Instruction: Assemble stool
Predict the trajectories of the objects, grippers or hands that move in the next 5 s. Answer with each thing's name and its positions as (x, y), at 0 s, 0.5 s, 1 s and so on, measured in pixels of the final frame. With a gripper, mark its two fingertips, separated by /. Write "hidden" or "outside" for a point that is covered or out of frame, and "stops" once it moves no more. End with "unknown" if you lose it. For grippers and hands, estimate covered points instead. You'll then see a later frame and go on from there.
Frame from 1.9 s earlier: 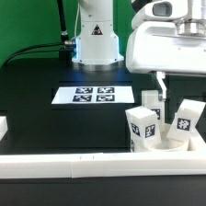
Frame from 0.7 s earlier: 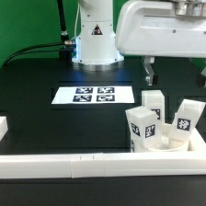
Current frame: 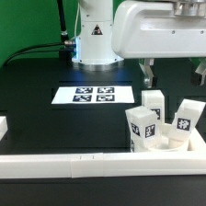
white stool leg: (185, 123) (185, 123) (185, 123) (185, 123) (185, 123) (184, 124) (183, 125) (181, 125) (179, 125) (177, 126) (177, 126)
gripper: (155, 86)/(191, 84) (173, 91)/(192, 87) (185, 91)/(199, 86) (181, 102)/(196, 94) (182, 114)/(199, 106) (183, 111)/(196, 109) (176, 109)/(196, 113) (171, 109)/(192, 116) (168, 108)/(183, 116) (171, 107)/(178, 115) (173, 107)/(172, 114)

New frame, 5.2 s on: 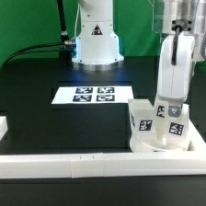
white stool leg: (177, 126) (168, 124) (161, 124) stops
round white stool seat with two legs: (158, 128) (151, 129) (146, 130) stops
gripper: (178, 106)/(176, 113) (180, 105)/(179, 112) (177, 95)/(183, 107) (165, 91)/(194, 100) (151, 93)/(195, 97) (151, 95)/(195, 96) (156, 92)/(192, 91) (141, 91)/(175, 85) (149, 99)/(183, 93) (159, 114)/(193, 109) (149, 122)/(183, 116)

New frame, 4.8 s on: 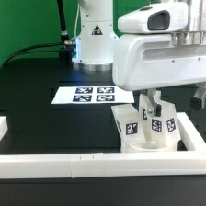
white stool leg: (162, 124) (162, 124) (161, 124) (162, 124) (171, 125) (175, 126) (178, 127) stops
round white stool seat with two legs: (146, 130) (145, 130) (143, 129) (144, 125) (154, 125) (156, 127) stops
gripper: (157, 116)/(191, 110) (148, 124)/(182, 118) (154, 122)/(175, 119) (153, 121)/(174, 121) (156, 120)/(174, 125) (166, 119)/(178, 125) (167, 118)/(167, 125) (175, 121)/(169, 128) (177, 118)/(170, 130) (174, 104)/(194, 111) (165, 104)/(202, 107)

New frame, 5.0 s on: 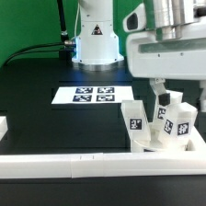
gripper: (165, 104)/(202, 107) (157, 103)/(203, 101) (161, 104)/(203, 100) (163, 108)/(194, 102) (168, 112)/(189, 101) (166, 112)/(185, 101) (173, 109)/(189, 96) (167, 114)/(184, 100) (167, 117)/(186, 104) (167, 113)/(185, 100) (182, 113)/(189, 96)

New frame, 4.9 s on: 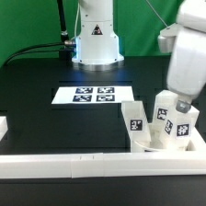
white stool leg: (179, 127) (179, 127) (180, 128) (180, 129) (178, 130) (171, 131) (169, 131) (167, 131) (166, 131) (163, 131) (159, 131)
round white stool seat with two legs: (156, 129) (156, 129) (157, 129) (157, 129) (158, 129) (159, 128) (160, 129) (159, 129) (159, 129) (161, 130) (162, 130)
gripper: (185, 110)/(192, 94) (172, 121)/(170, 101) (171, 132)/(172, 111) (167, 127)/(172, 117) (162, 124)/(175, 119) (160, 121)/(181, 124) (156, 119)/(177, 126) (150, 116)/(188, 126) (150, 118)/(193, 123) (141, 121)/(183, 125) (151, 121)/(174, 125)

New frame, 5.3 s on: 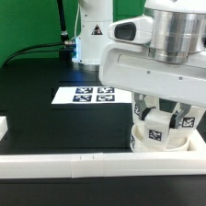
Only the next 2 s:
white stool leg: (157, 131) (150, 129) (144, 128) stops
gripper: (146, 120)/(167, 126) (138, 115)/(149, 125) (134, 112)/(147, 126) (135, 99)/(155, 115) (137, 81)/(158, 93)

